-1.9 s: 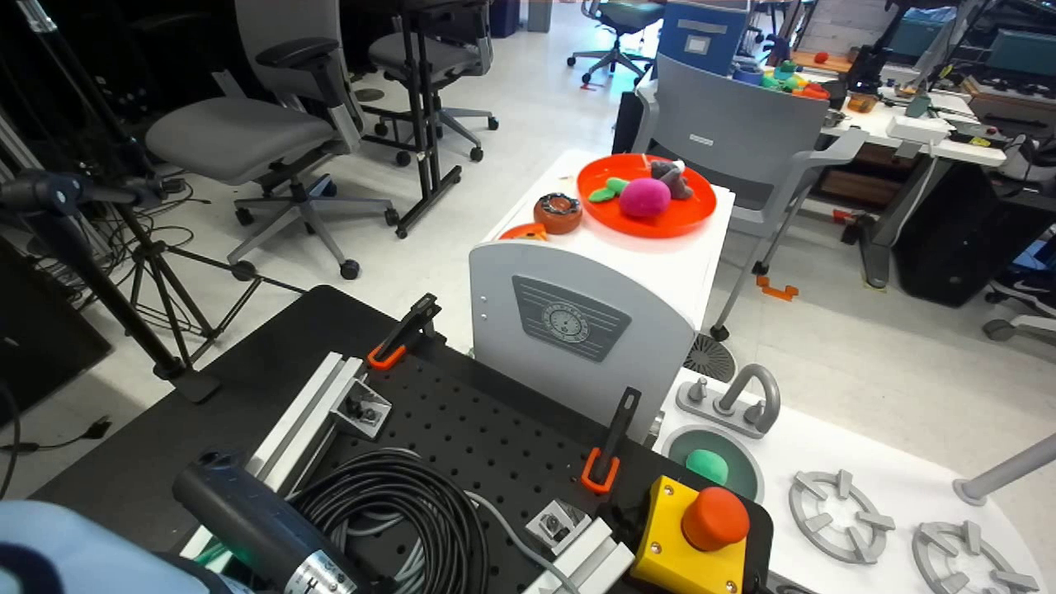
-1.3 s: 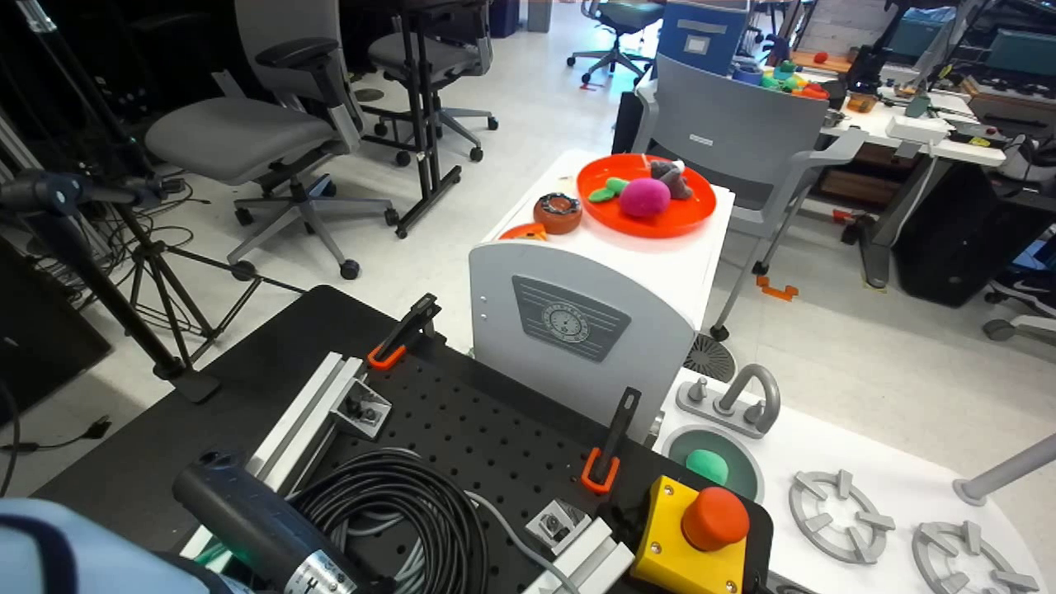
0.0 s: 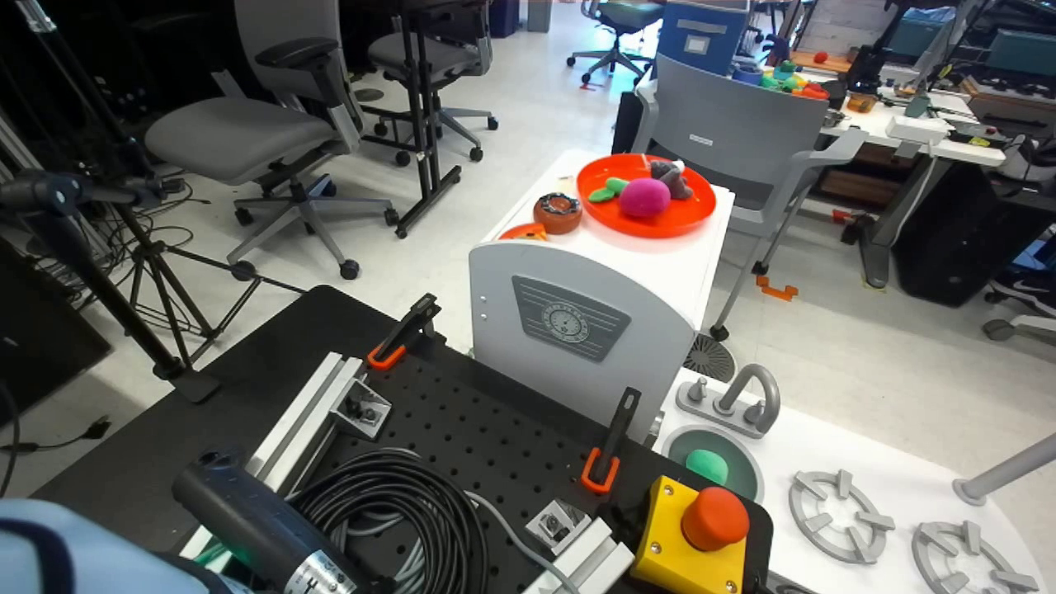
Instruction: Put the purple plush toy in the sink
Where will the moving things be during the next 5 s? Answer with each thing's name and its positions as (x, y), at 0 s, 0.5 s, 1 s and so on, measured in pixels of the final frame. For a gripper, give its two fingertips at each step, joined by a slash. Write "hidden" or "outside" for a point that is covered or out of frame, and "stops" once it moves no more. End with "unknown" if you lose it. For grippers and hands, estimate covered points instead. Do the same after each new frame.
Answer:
gripper: outside (612, 9)/outside (662, 25)/(553, 14) (651, 27)/(543, 14) (670, 25)/outside (685, 23)/outside (685, 24)/outside (699, 11)/outside (730, 13)/outside (761, 24)/(647, 19) (743, 38)/(635, 36)

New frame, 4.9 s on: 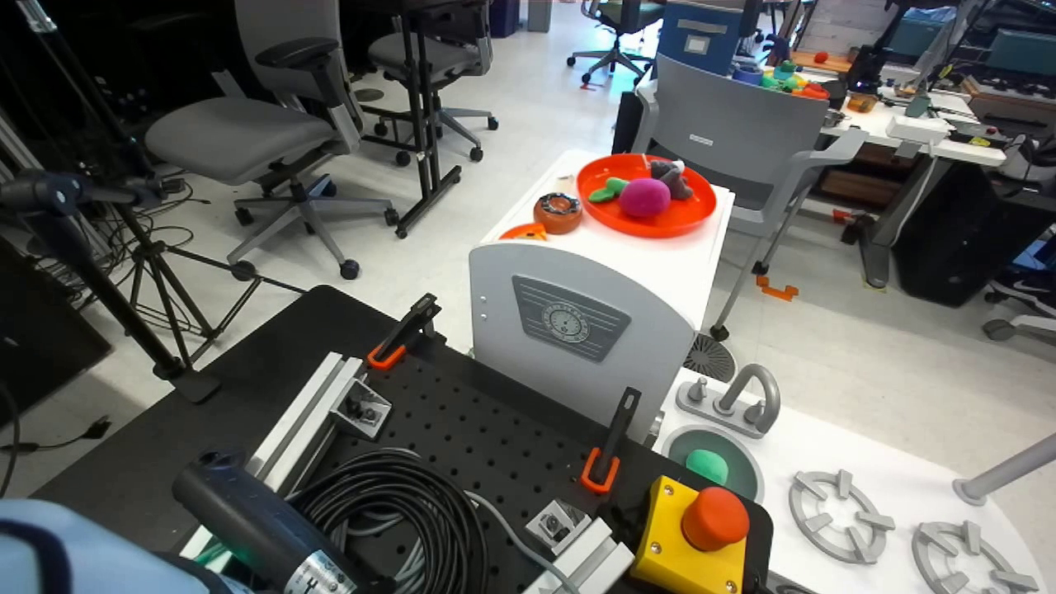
gripper: (744, 37)/(636, 34) (776, 44)/(670, 48) (758, 49)/(660, 46) (781, 29)/(682, 31) (792, 31)/(692, 34) (740, 51)/(651, 35) (750, 70)/(659, 53) (750, 74)/(659, 57) (720, 118)/(640, 102) (708, 140)/(635, 125) (703, 135)/(633, 119)

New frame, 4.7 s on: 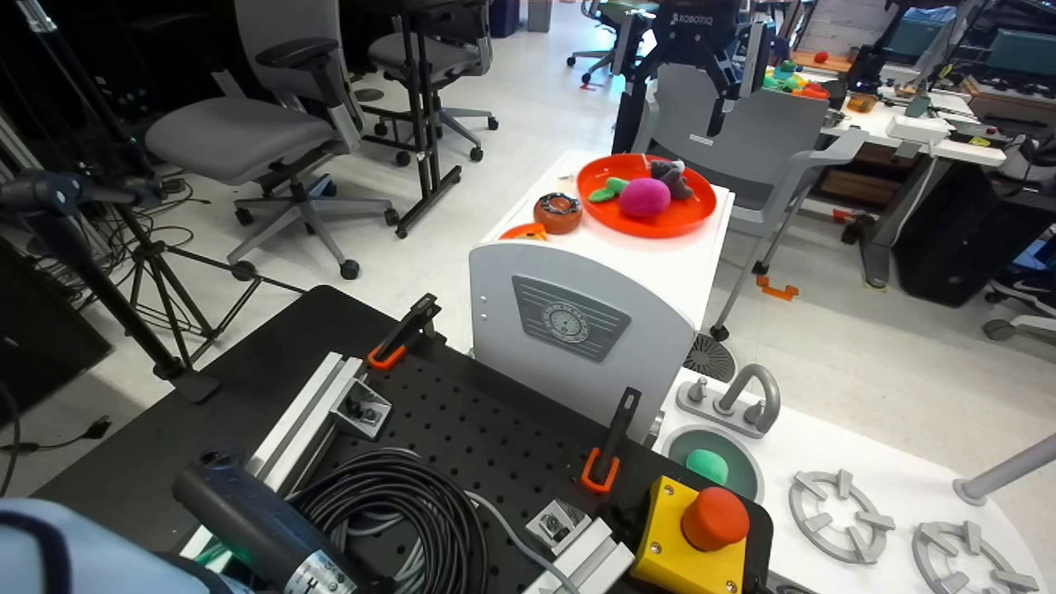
gripper: (710, 135)/(638, 121) (695, 138)/(627, 122) (689, 150)/(623, 134) (686, 156)/(621, 141) (676, 148)/(613, 130) (680, 147)/(617, 129) (677, 156)/(615, 138) (673, 168)/(611, 150) (670, 178)/(608, 161) stops

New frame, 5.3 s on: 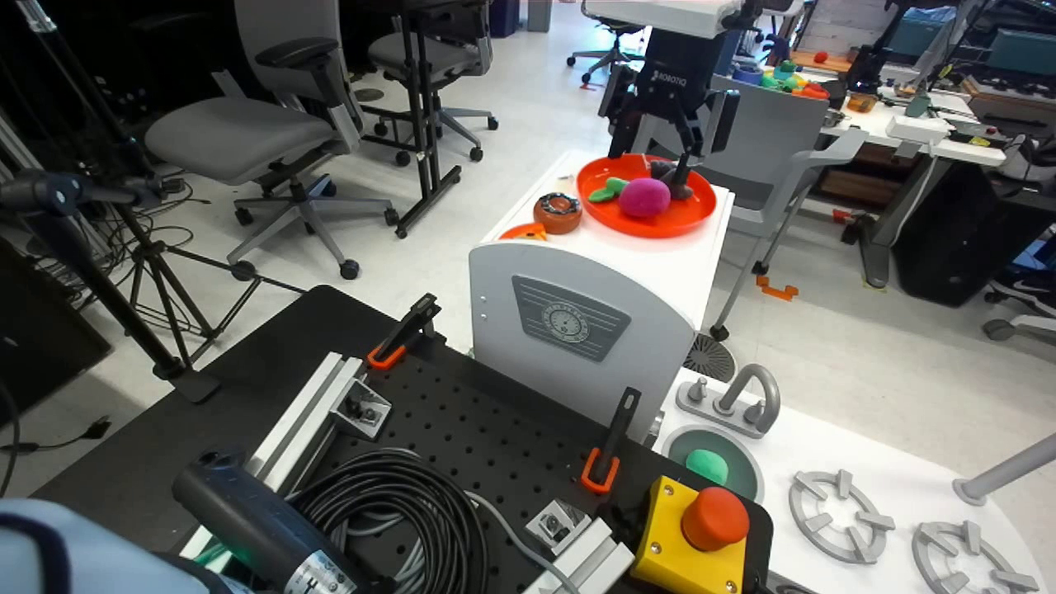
gripper: (675, 186)/(617, 162) (675, 194)/(616, 170) (679, 191)/(620, 167) (684, 184)/(626, 161) (684, 185)/(626, 161) (684, 185)/(626, 161) (674, 196)/(617, 173) (671, 201)/(616, 177) (675, 198)/(621, 175) (663, 203)/(639, 193) (654, 197)/(649, 195)

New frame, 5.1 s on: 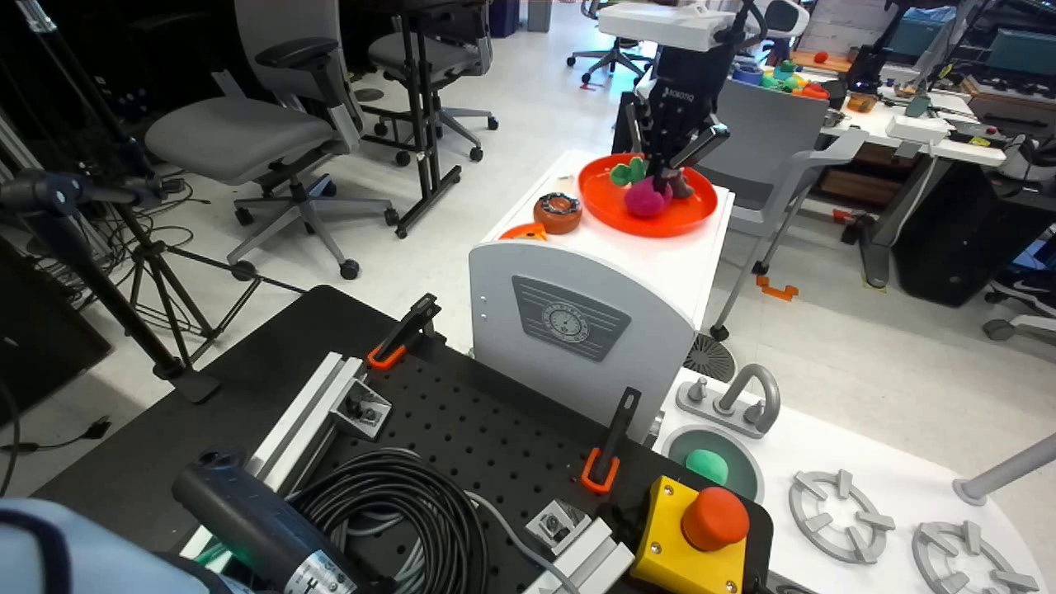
purple plush toy with green leaves: (642, 190) (642, 187) (653, 179) (666, 171) (678, 163) (710, 173) (741, 183) (769, 213) (783, 235) (782, 224) (781, 214)
gripper: (654, 196)/(650, 194) (655, 193)/(650, 191) (657, 188)/(653, 186) (680, 177)/(675, 175) (693, 170)/(688, 168) (720, 177)/(715, 174) (753, 186)/(749, 183) (780, 229)/(775, 225) (822, 263)/(817, 259) (885, 271)/(876, 268) (835, 227)/(827, 226)

